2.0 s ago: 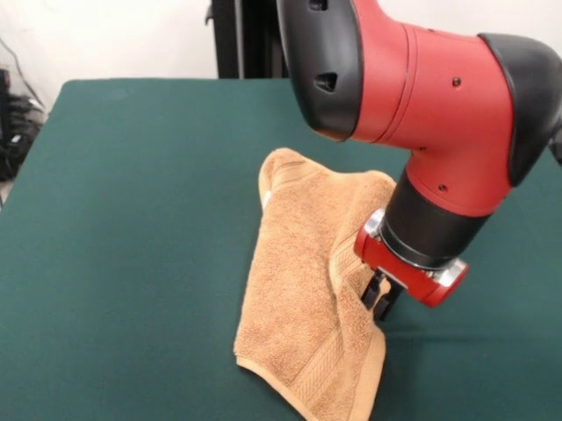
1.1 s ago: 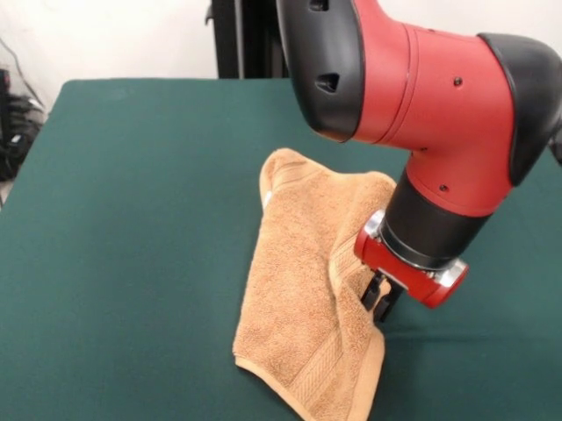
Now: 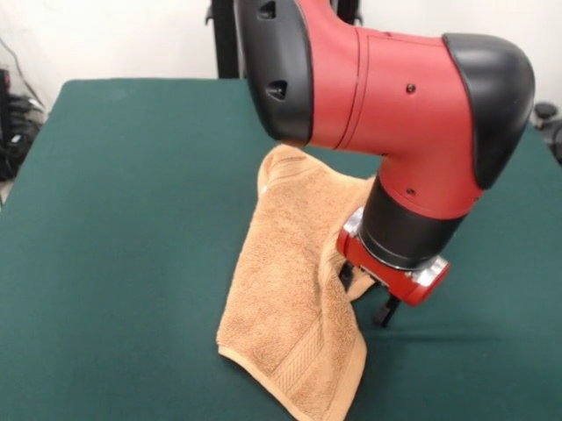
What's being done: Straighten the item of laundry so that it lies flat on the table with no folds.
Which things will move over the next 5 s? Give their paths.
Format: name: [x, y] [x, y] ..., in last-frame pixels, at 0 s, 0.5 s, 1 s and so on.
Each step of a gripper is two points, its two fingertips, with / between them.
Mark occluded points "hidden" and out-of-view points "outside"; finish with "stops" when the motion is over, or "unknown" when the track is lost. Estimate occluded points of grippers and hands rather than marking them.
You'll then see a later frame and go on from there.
gripper: [370, 326]/[342, 302] [370, 327]/[341, 303] [370, 328]/[342, 304] [371, 319]/[343, 296] [377, 297]/[349, 275] [381, 288]/[353, 267] [393, 283]/[365, 264] [413, 273]/[384, 256] [442, 264]/[411, 247] [461, 260]/[428, 245] [467, 263]/[435, 249]

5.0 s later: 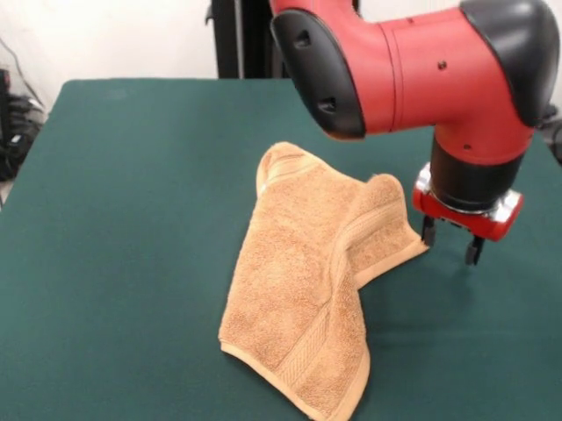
gripper: [468, 262]/[435, 247] [469, 258]/[437, 243] [470, 261]/[438, 245] [470, 261]/[438, 245] [469, 262]/[438, 246] [460, 238]/[429, 223] [470, 217]/[437, 202] [465, 227]/[432, 212] [459, 243]/[427, 229] [457, 249]/[426, 235] [458, 250]/[427, 236]

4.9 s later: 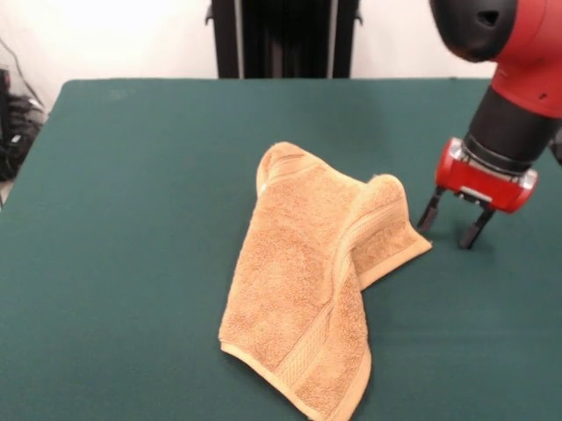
gripper: [458, 250]/[427, 236] [458, 250]/[427, 234] [458, 251]/[428, 233] [457, 253]/[428, 235] [445, 257]/[418, 237] [400, 241]/[373, 222] [414, 190]/[384, 173] [440, 188]/[408, 172] [438, 190]/[406, 174] [419, 213]/[390, 198] [415, 236]/[387, 222]

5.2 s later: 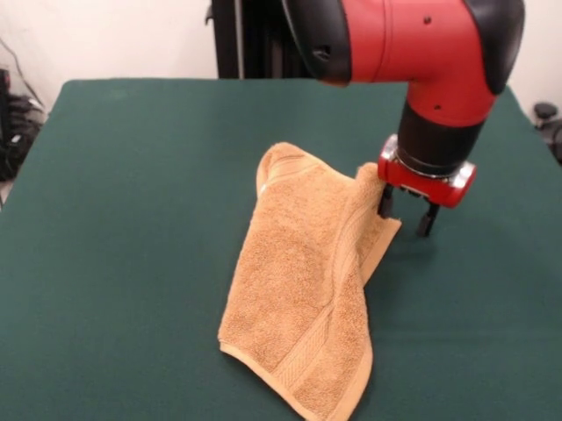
gripper: [416, 236]/[387, 222] [416, 237]/[387, 222] [414, 237]/[386, 223] [414, 240]/[385, 226] [414, 241]/[385, 227] [408, 240]/[403, 238] stops

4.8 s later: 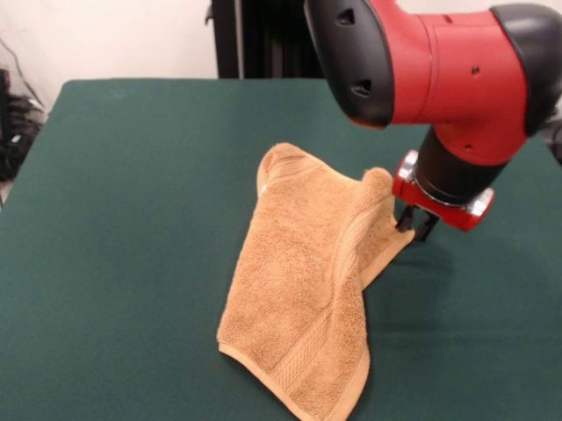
orange towel: [310, 274] [311, 274] [315, 274] [326, 276] [361, 286] [395, 301] [413, 312] [430, 326] [447, 342] [457, 347] [458, 347]
gripper: [411, 241]/[406, 238] [413, 241]/[410, 239] [425, 244]/[424, 243] [460, 262]/[460, 261] [525, 306]/[525, 306] outside outside outside outside outside outside

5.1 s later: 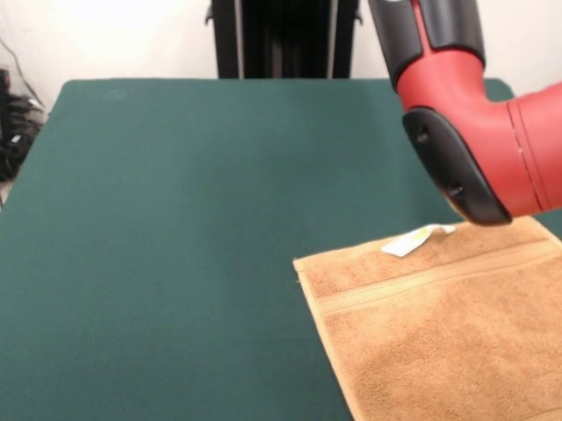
gripper: outside outside outside outside outside outside outside [396, 278]/[396, 278] [322, 277]/[322, 277] [317, 283]/[317, 283] [316, 285]/[316, 284]

